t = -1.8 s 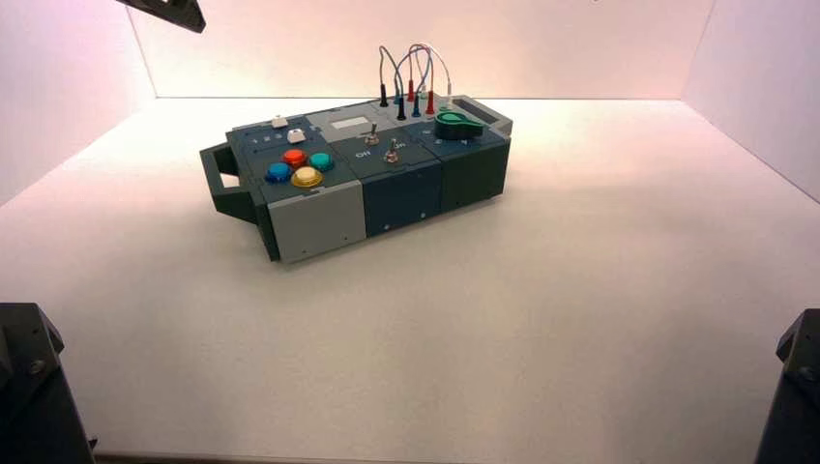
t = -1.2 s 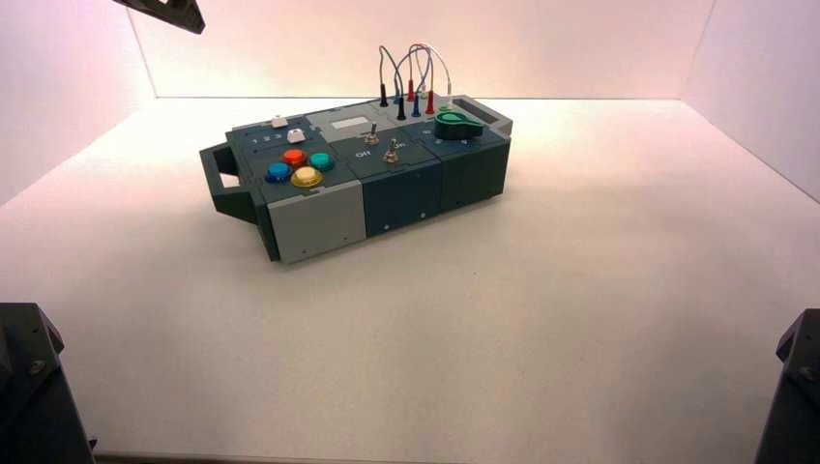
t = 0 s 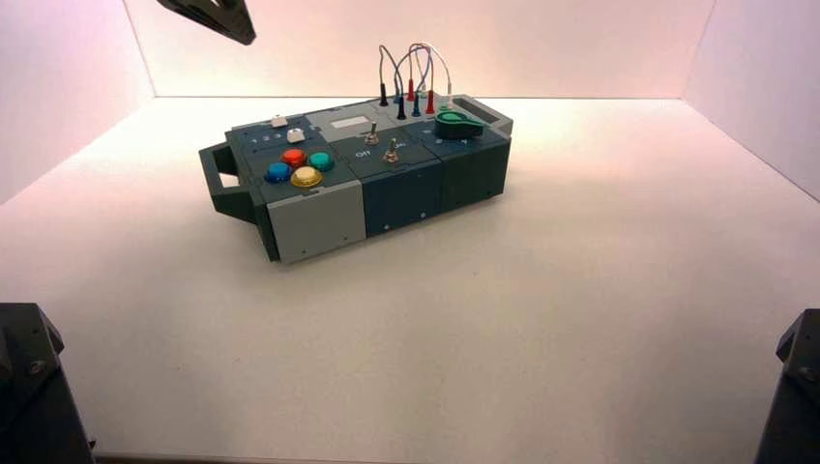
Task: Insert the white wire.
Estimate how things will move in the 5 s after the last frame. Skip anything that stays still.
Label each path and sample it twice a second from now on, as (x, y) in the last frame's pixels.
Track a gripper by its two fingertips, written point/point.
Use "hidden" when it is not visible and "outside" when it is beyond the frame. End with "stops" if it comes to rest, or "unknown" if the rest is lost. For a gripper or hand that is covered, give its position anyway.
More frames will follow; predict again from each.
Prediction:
robot's left gripper: (237, 23)/(237, 23) (247, 33)/(248, 33) (244, 43)/(244, 43) (247, 51)/(247, 51) (261, 36)/(261, 36) (265, 19)/(265, 19) stops
robot's right gripper: outside (492, 16)/(537, 7) (474, 49)/(517, 39) (465, 58)/(506, 49) (458, 62)/(497, 52) (444, 69)/(482, 63) (436, 89)/(473, 81) (451, 89)/(451, 89) (450, 74)/(450, 74) (450, 71)/(450, 71) (445, 67)/(445, 67)

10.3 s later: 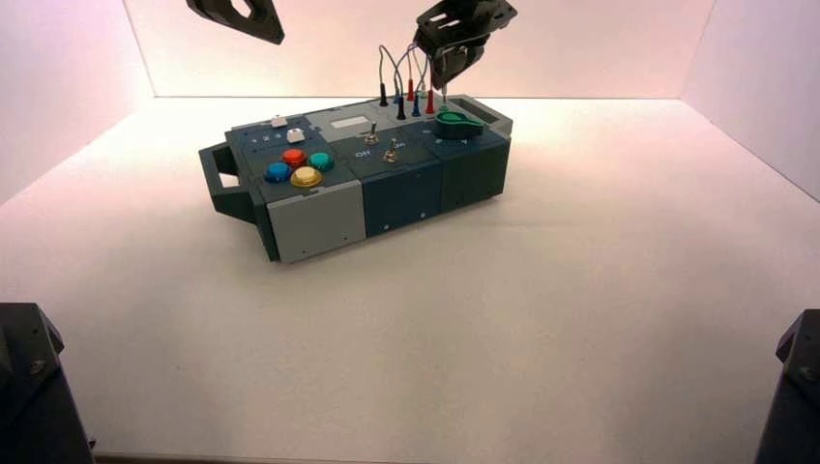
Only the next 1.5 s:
robot's right gripper: (440, 74)/(440, 74) (440, 83)/(440, 83) (442, 96)/(442, 96) (439, 100)/(463, 88)

